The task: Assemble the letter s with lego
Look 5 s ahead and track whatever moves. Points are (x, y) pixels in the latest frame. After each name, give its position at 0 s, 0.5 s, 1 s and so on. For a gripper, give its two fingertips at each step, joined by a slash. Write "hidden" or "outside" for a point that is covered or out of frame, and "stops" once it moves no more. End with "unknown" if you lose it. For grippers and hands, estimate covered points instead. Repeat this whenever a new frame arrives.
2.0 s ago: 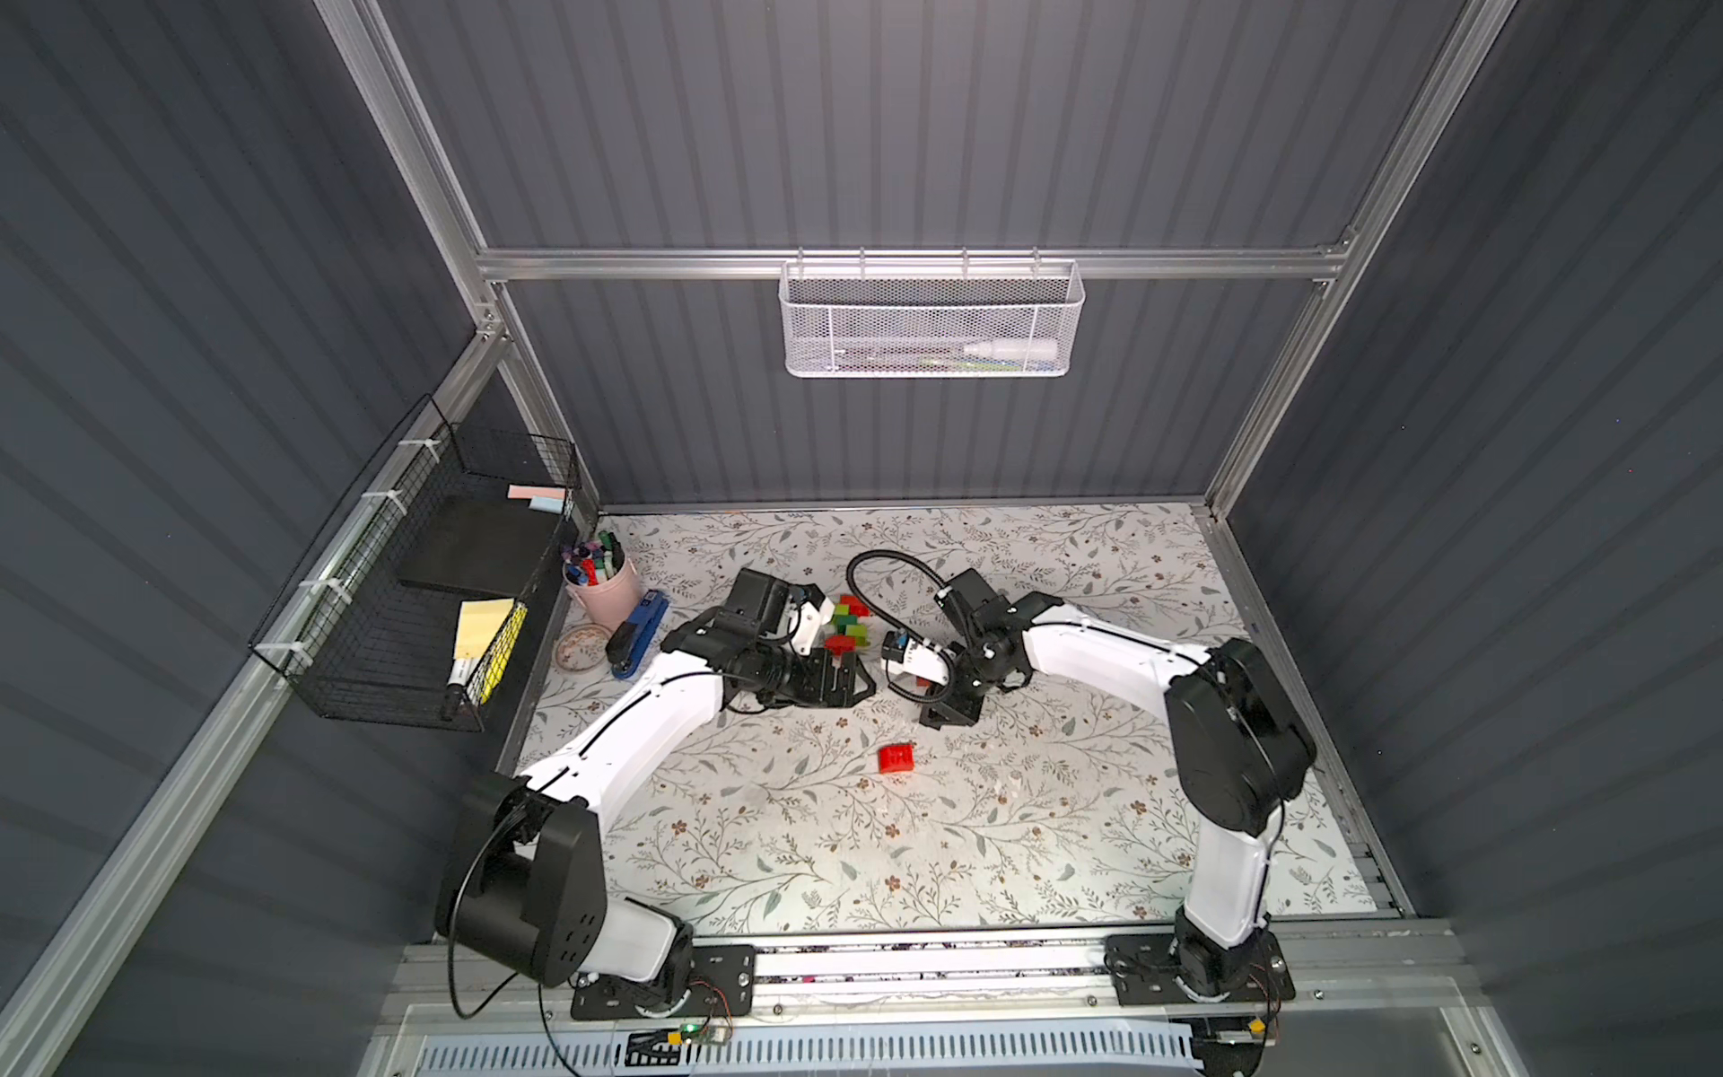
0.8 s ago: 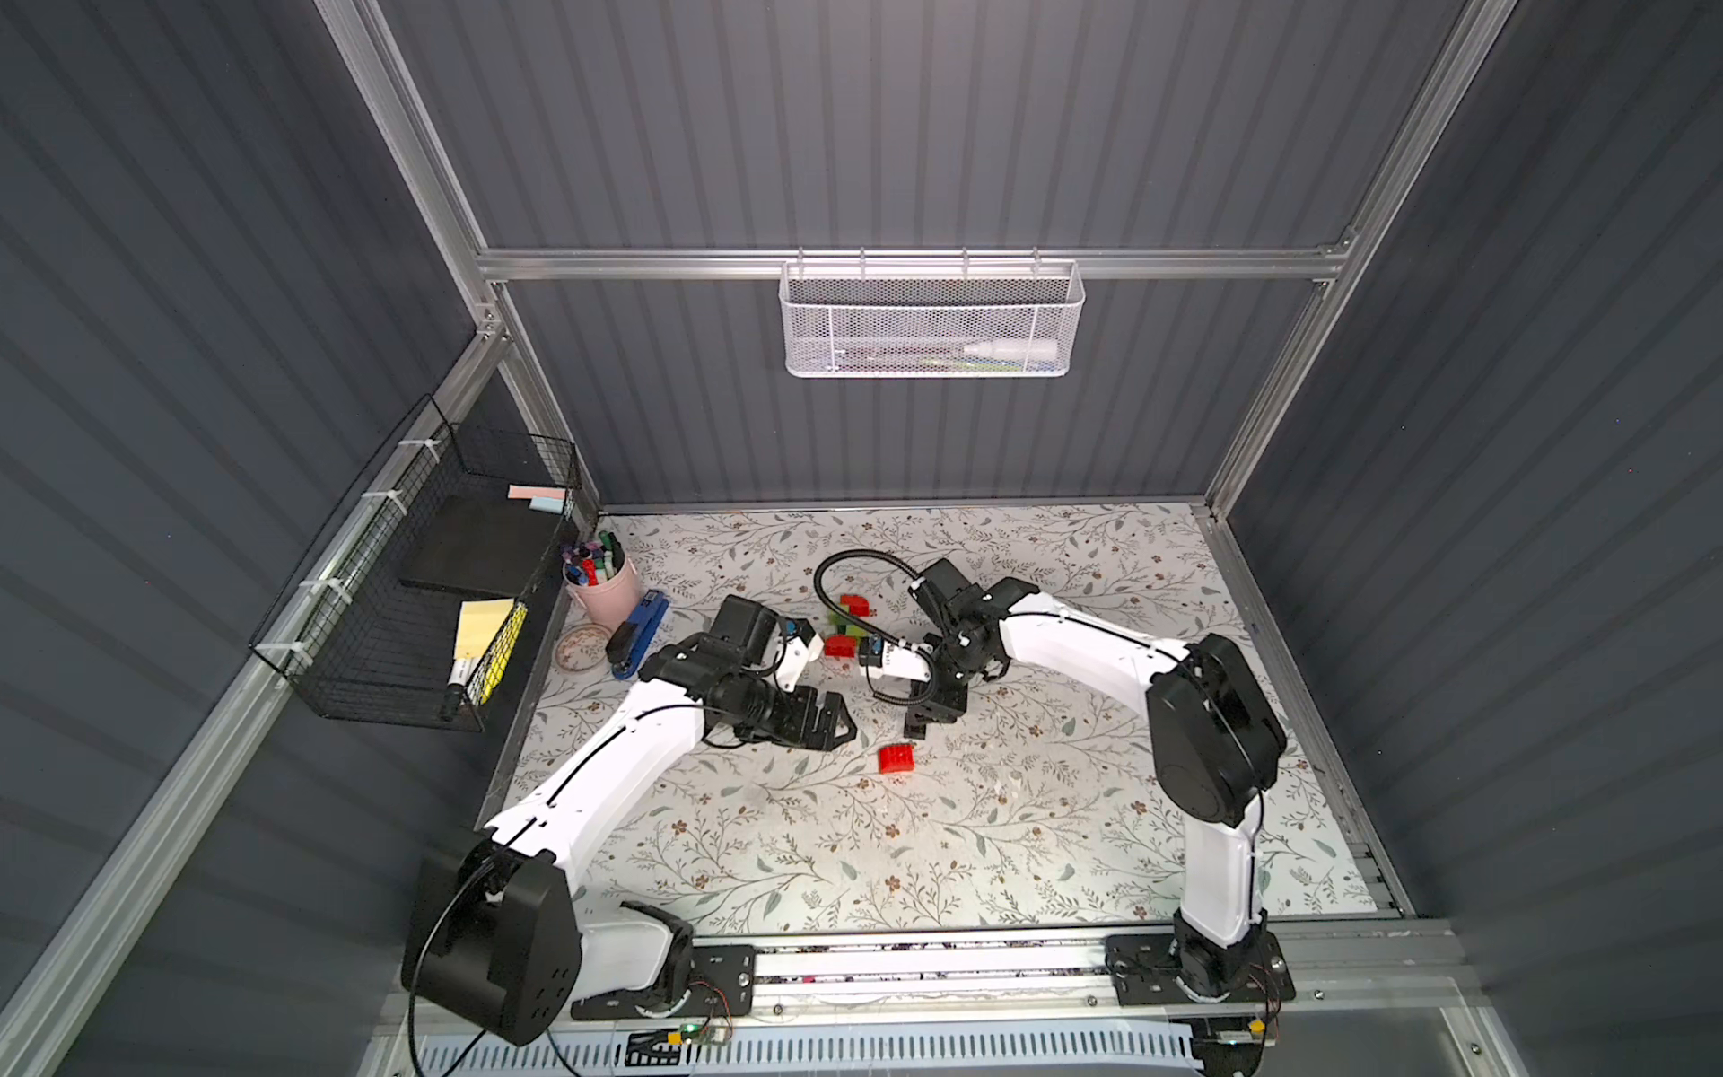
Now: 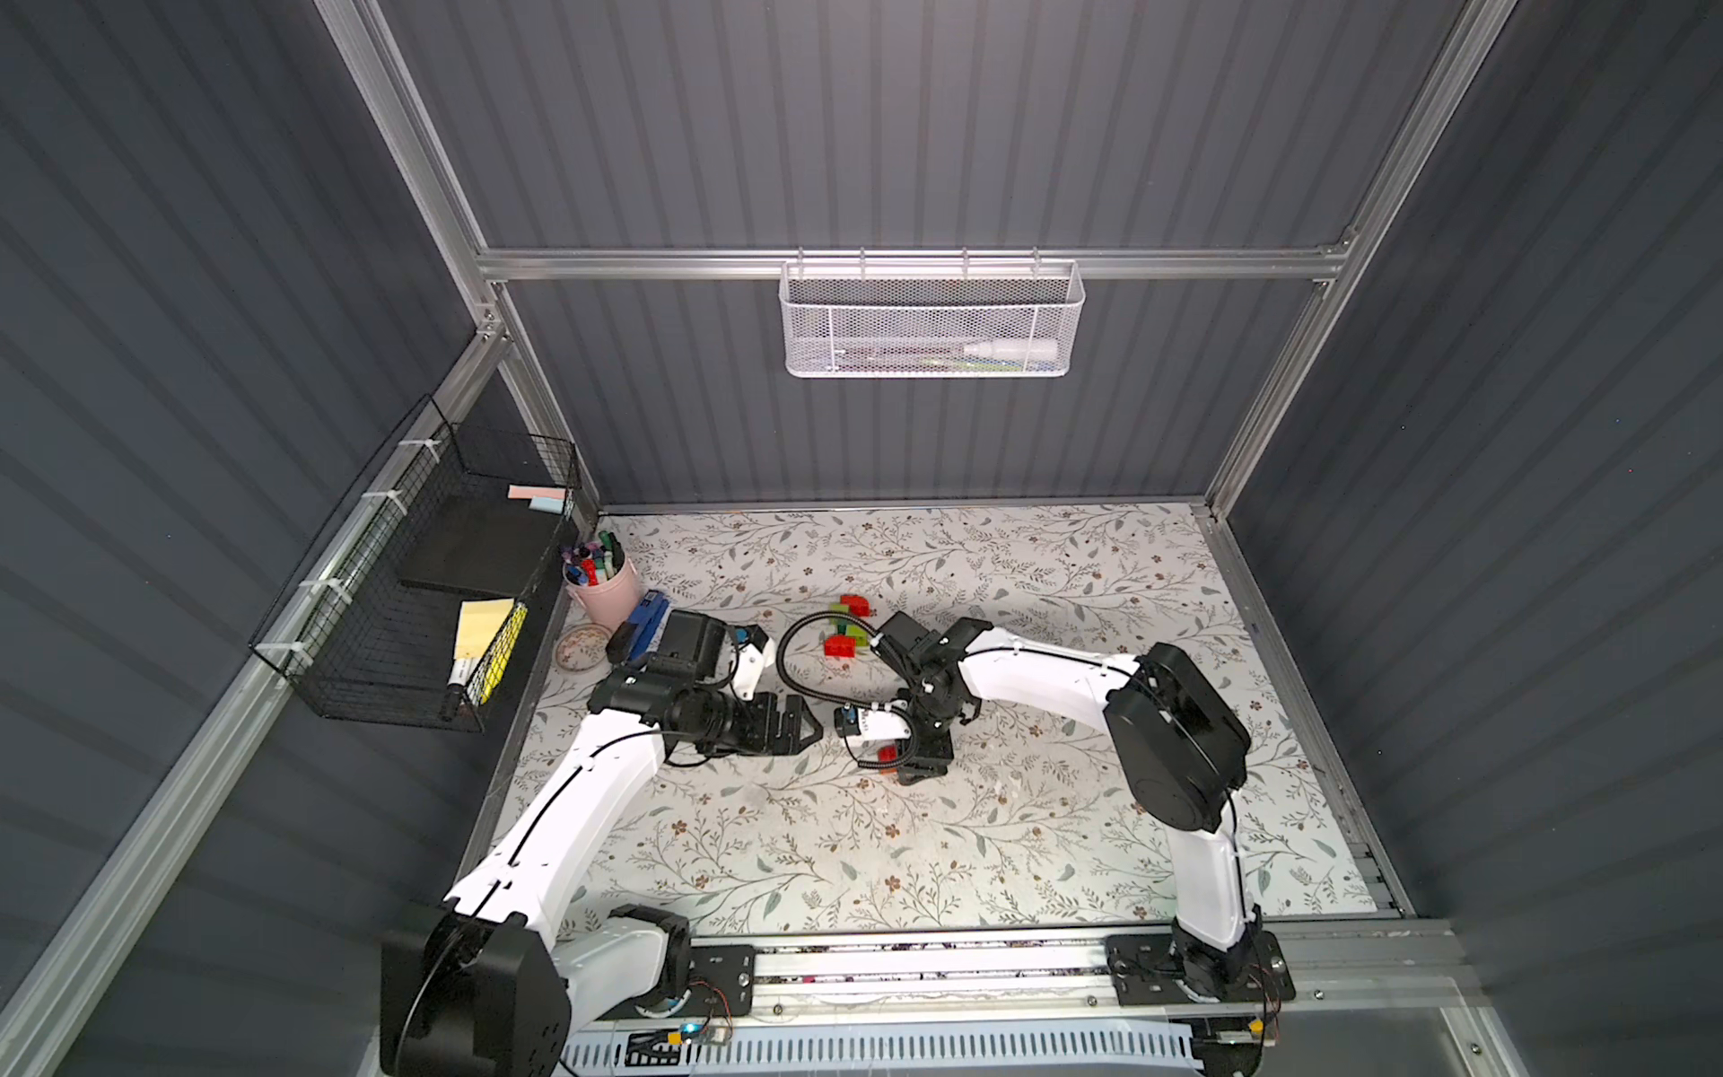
red lego brick: (896, 759) (896, 759) (896, 751) (945, 764) (977, 773) hidden hidden (955, 778) (954, 776) stops
right gripper: (896, 778)/(899, 749) (891, 770)/(896, 746) (896, 762)/(905, 740) (942, 770)/(958, 765) (970, 782)/(991, 788) (964, 799)/(983, 803) (949, 791)/(965, 785) (938, 773)/(935, 747) (945, 778)/(943, 753) stops

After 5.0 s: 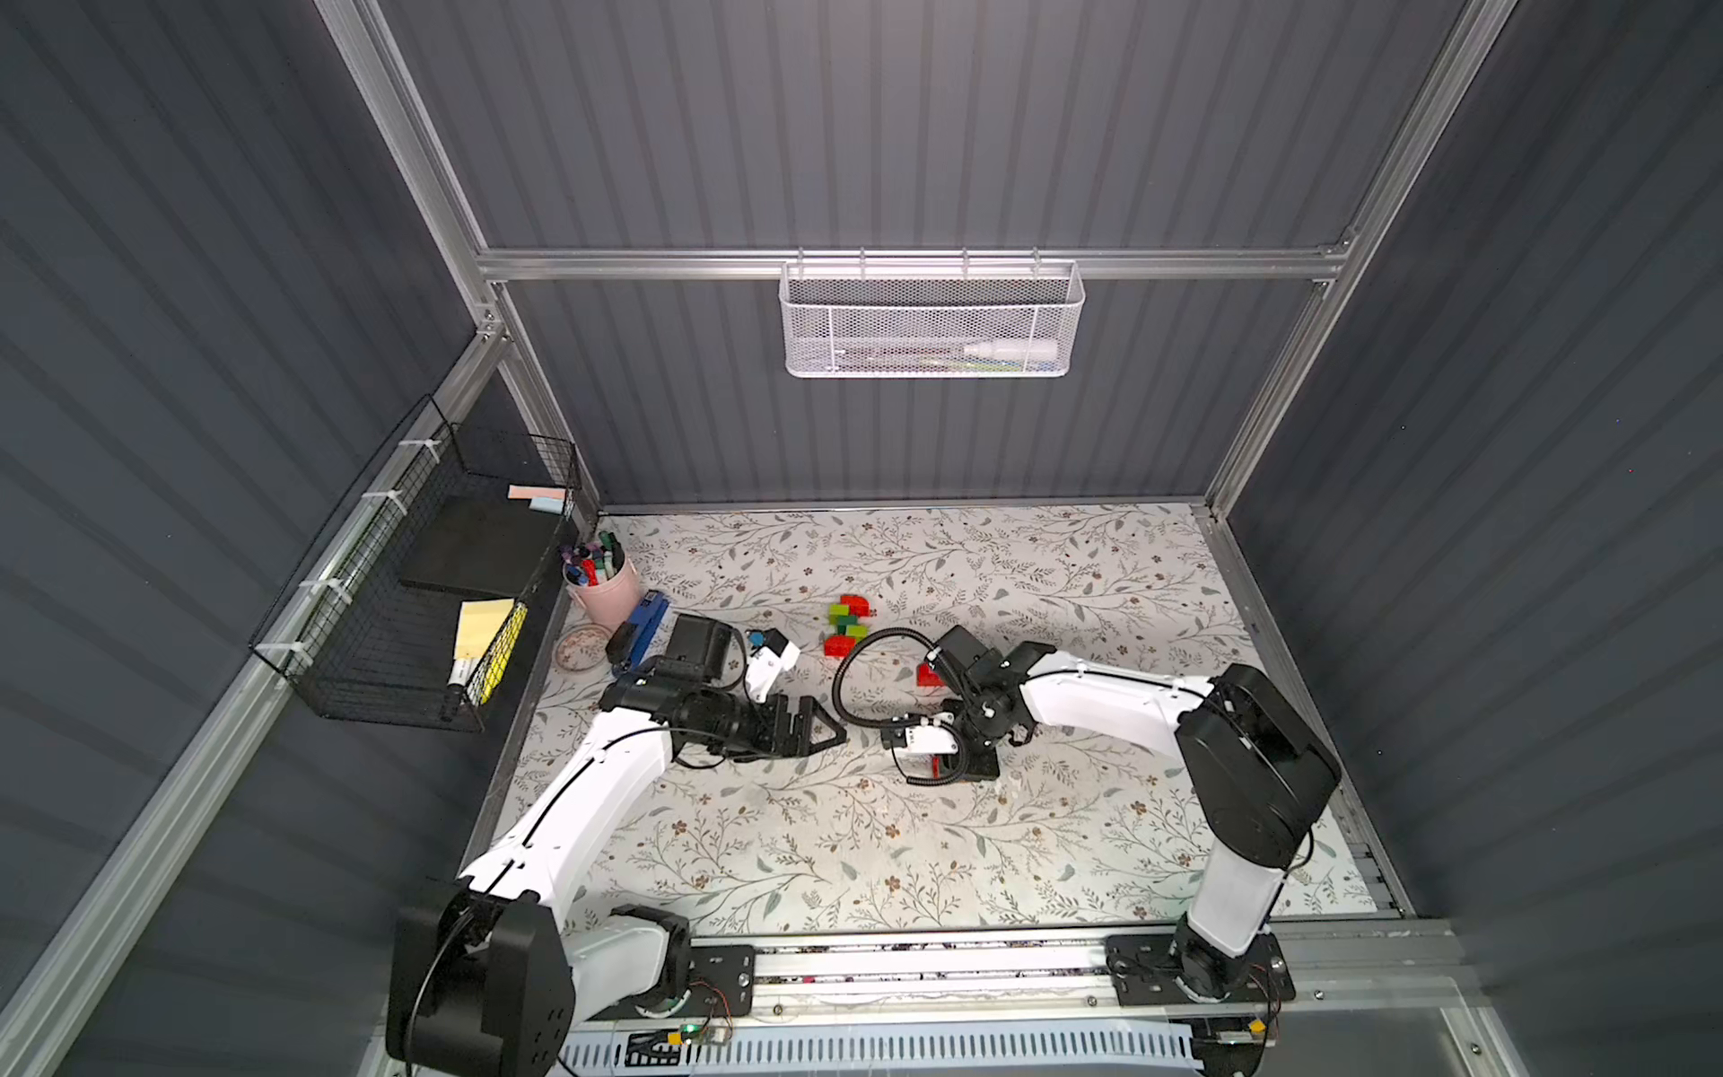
red lego brick: (948, 765) (926, 722) stops
right gripper: (953, 778)/(953, 754) (931, 735)/(931, 711) stops

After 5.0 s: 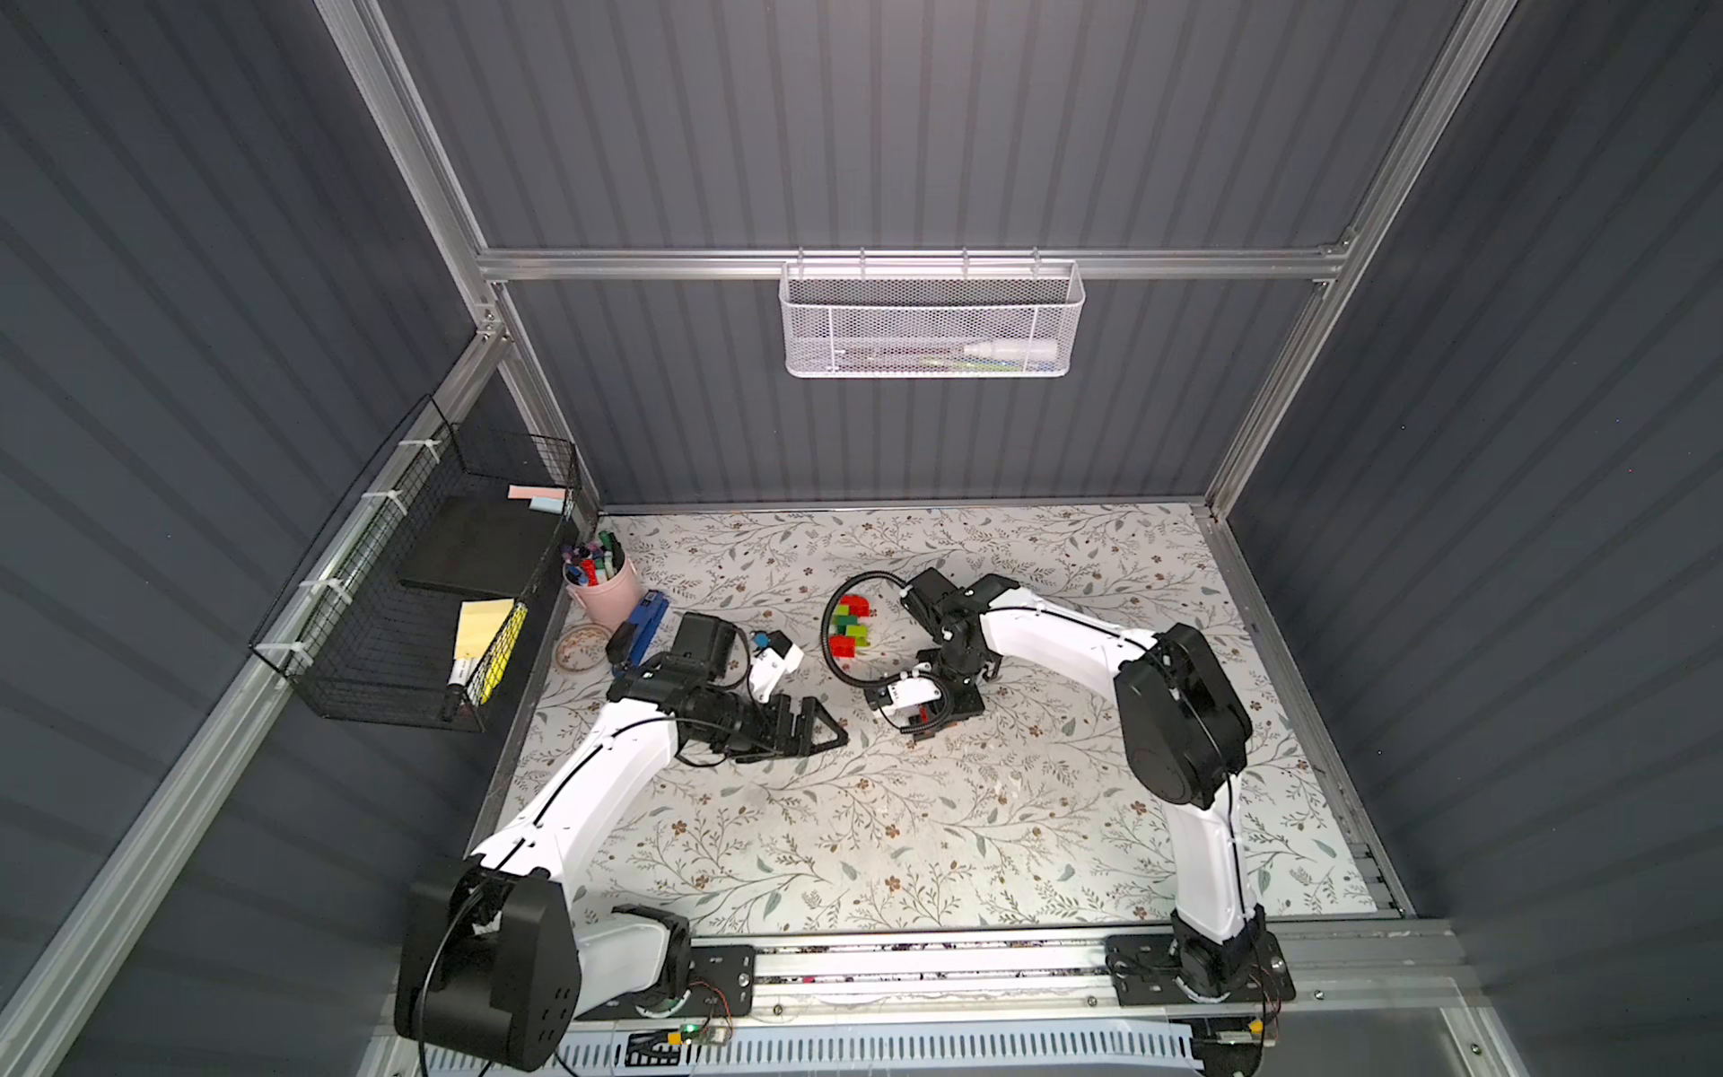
left gripper: (848, 740)/(845, 732) (848, 740)/(845, 732) (848, 740)/(845, 732) (848, 740)/(845, 732) (848, 740)/(846, 732) (853, 738)/(851, 729) (869, 738)/(869, 727) (886, 739)/(889, 724) (905, 744)/(912, 722) (916, 744)/(918, 720) (925, 742)/(918, 717)
right gripper: (937, 724)/(929, 705) (937, 724)/(929, 705) (935, 724)/(927, 703) (934, 724)/(926, 703) (935, 723)/(926, 702) (941, 715)/(932, 694) (955, 707)/(953, 689) (967, 699)/(973, 683) (971, 694)/(981, 680) (980, 698)/(988, 685) (991, 707)/(995, 693)

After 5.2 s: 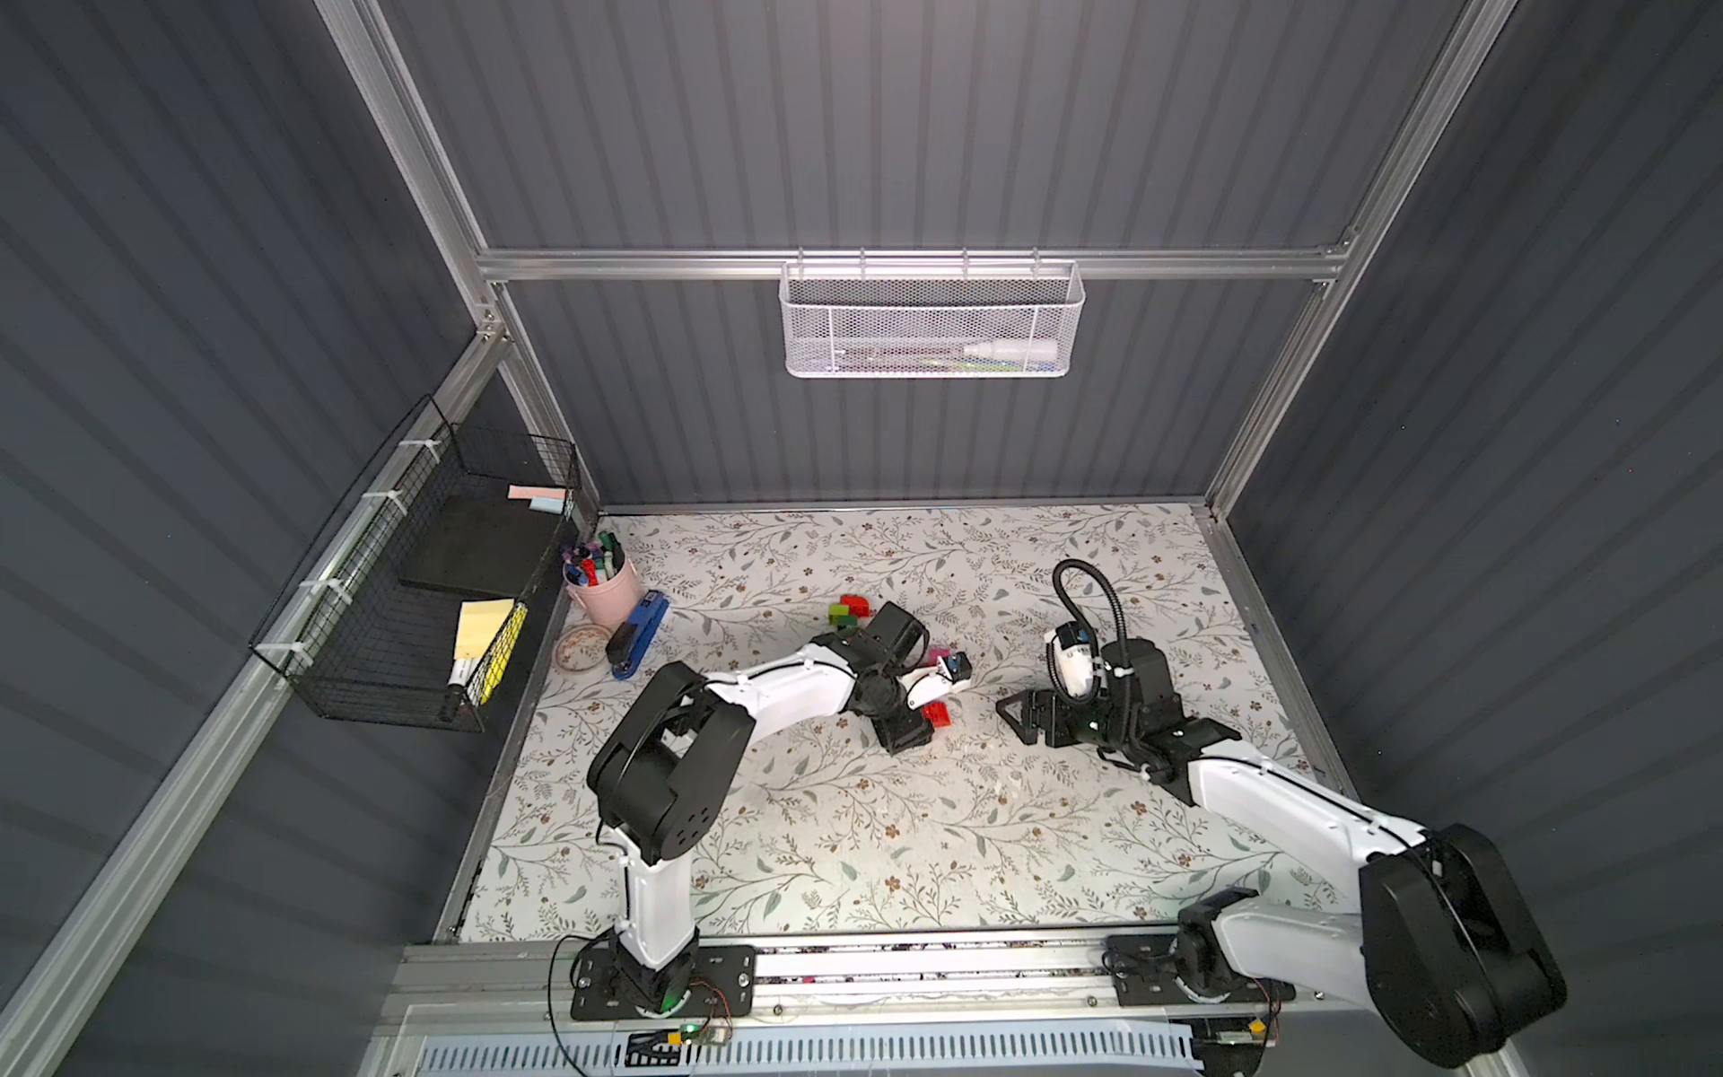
red lego brick: (931, 714) (931, 714) (953, 679) (972, 663) (968, 652) (950, 643) stops
small black lego brick: (910, 724) (913, 724) (934, 689) (953, 673) (949, 660) (931, 649) stops
left gripper: (929, 740)/(918, 716) (926, 732)/(918, 716) (942, 697)/(937, 681) (961, 681)/(959, 665) (957, 668)/(954, 652) (939, 657)/(937, 641) stops
right gripper: (996, 711)/(999, 697) (1002, 703)/(1004, 692) (1010, 697)/(1015, 687) (1010, 688)/(1015, 677) (998, 693)/(1000, 680) (983, 683)/(970, 661) (969, 680)/(963, 657) stops

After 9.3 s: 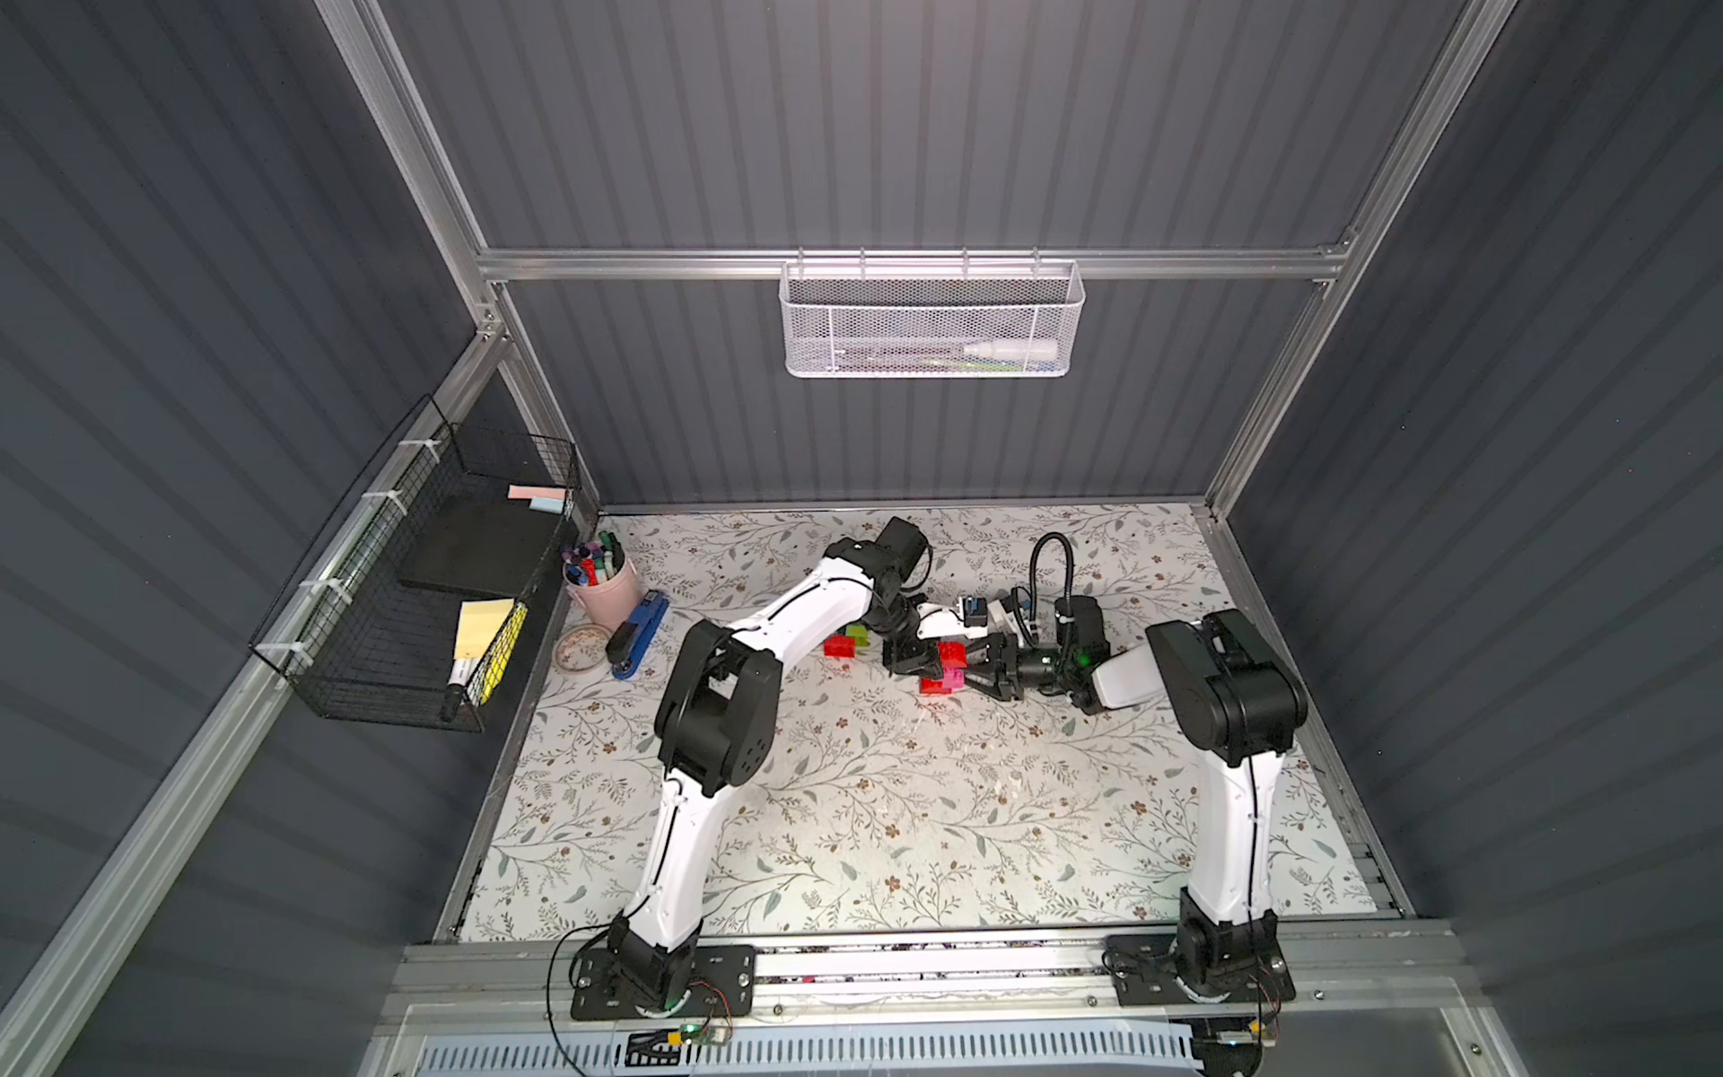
red lego brick: (950, 652) (949, 653) (948, 654) (948, 654) (945, 657) (950, 657) (939, 664) (930, 667) stops
small black lego brick: (931, 660) (929, 661) (927, 662) (926, 662) (924, 662) (928, 662) (918, 671) (911, 677) stops
left gripper: (940, 670)/(940, 652) (940, 674)/(937, 652) (940, 678)/(935, 652) (944, 685)/(934, 652) (919, 682)/(913, 656) (901, 716)/(894, 692) (897, 722)/(889, 697) (896, 724)/(891, 700) (896, 729)/(891, 704) stops
right gripper: (964, 681)/(964, 665) (964, 685)/(961, 667) (964, 689)/(959, 670) (973, 687)/(968, 673) (951, 696)/(953, 680) (938, 700)/(946, 681) (928, 702)/(938, 686) (930, 707)/(939, 691) (923, 704)/(933, 688) stops

